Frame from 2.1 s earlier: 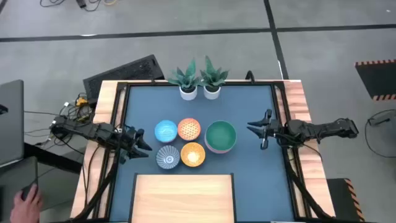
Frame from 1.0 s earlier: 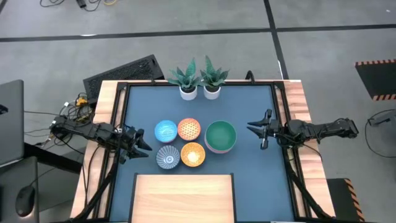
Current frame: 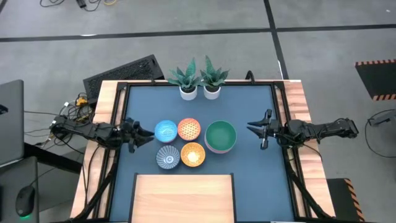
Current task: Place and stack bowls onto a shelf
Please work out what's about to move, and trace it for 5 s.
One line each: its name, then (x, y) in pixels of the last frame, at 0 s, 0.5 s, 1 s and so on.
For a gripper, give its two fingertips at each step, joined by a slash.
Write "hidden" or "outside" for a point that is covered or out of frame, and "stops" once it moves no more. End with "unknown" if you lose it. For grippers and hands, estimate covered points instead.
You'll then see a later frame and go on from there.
robot's left gripper: (154, 134)/(154, 139) (151, 122)/(151, 125) (141, 103)/(140, 105) (150, 109)/(153, 114) (150, 116)/(155, 125) (163, 114)/(166, 123) (168, 120)/(169, 129) (169, 122)/(169, 130) (172, 130)/(170, 139) (173, 146)/(168, 155) (176, 145)/(172, 154)
robot's right gripper: (247, 127)/(247, 124) (249, 123)/(248, 123) (270, 103)/(268, 102) (251, 103)/(254, 101) (234, 120)/(239, 113) (228, 123)/(233, 116) stops

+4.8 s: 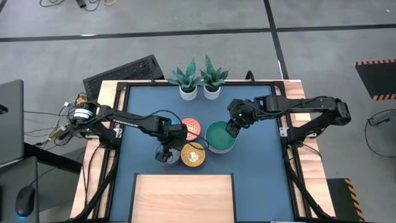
gray striped bowl: (168, 157) (168, 157) (168, 157) (168, 158) (167, 159) (166, 154) (165, 148) (165, 149) (156, 182) (148, 202) (147, 203)
robot's left gripper: (176, 146)/(172, 155) (176, 144)/(172, 153) (178, 146)/(175, 155) (178, 147)/(175, 155) (176, 151)/(175, 152) (170, 149)/(170, 150) (169, 141)/(169, 141) (170, 134)/(170, 134) (160, 168)/(160, 168) (155, 187)/(155, 188) (155, 187)/(154, 188)

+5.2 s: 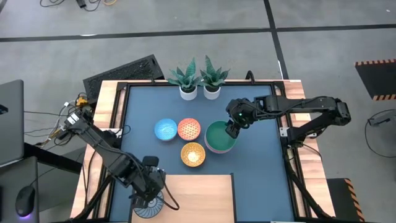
light blue bowl: (166, 130) (166, 130) (166, 130) (166, 130) (166, 130) (166, 130) (166, 130) (166, 131) (165, 133) (164, 131) (156, 150)
robot's left gripper: (155, 185)/(155, 187) (156, 182)/(154, 191) (154, 142)/(155, 151) (168, 104)/(171, 112) (171, 115)/(173, 123) (167, 114)/(168, 121) (165, 116)/(167, 123) (163, 122)/(164, 125) (163, 124)/(163, 125) (162, 120)/(162, 120) (153, 133)/(153, 133)

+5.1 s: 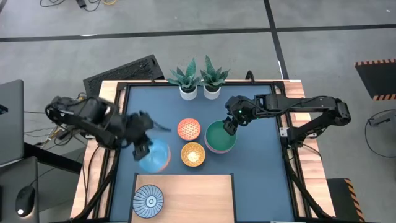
light blue bowl: (154, 157) (148, 182) (146, 197) (147, 198) stops
robot's left gripper: (153, 142)/(153, 142) (148, 175)/(148, 175) (141, 181)/(141, 181) (142, 183)/(142, 183) (145, 187)/(145, 187) (142, 189)/(142, 189) (143, 189)/(143, 189) (143, 188)/(143, 188) (142, 188)/(142, 188) (142, 187)/(142, 189) (142, 185)/(143, 186)

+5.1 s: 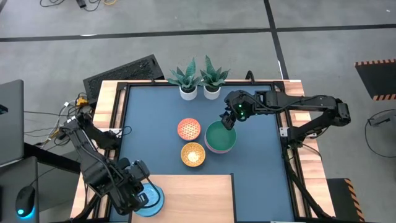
robot's left gripper: (142, 184)/(143, 187) (138, 178)/(143, 188) (142, 182)/(142, 184) (141, 189)/(141, 189) (141, 188)/(141, 188) (142, 187)/(142, 187) (153, 166)/(153, 166) (142, 131)/(142, 131) (136, 123)/(136, 123) (138, 127)/(138, 127) (138, 127)/(138, 127)
robot's right gripper: (220, 116)/(225, 110) (220, 116)/(225, 110) (220, 116)/(225, 110) (220, 116)/(225, 110) (220, 116)/(225, 110) (220, 116)/(225, 110) (204, 121)/(206, 113) (175, 147)/(175, 145) (157, 182)/(157, 182) (158, 191)/(158, 191) (161, 180)/(161, 179)

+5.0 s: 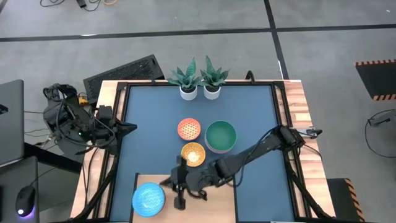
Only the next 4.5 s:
yellow patterned bowl: (193, 155) (193, 155) (193, 155) (193, 155) (193, 155) (194, 155) (194, 158) (192, 159) (188, 153) (186, 146)
robot's left gripper: (138, 127)/(138, 127) (136, 124)/(136, 127) (140, 124)/(141, 130) (164, 132)/(168, 136) (181, 144)/(187, 150) (183, 147)/(189, 154) (185, 150)/(187, 151) (184, 151)/(184, 151) (183, 147)/(183, 147) (170, 138)/(170, 138)
robot's right gripper: (161, 180)/(161, 179) (190, 137)/(192, 130) (197, 147)/(196, 138) (222, 126)/(226, 118) (232, 120)/(236, 111) (232, 126)/(236, 118) (234, 131)/(238, 122) (234, 131)/(238, 122) (233, 129)/(237, 120) (231, 124)/(236, 115)

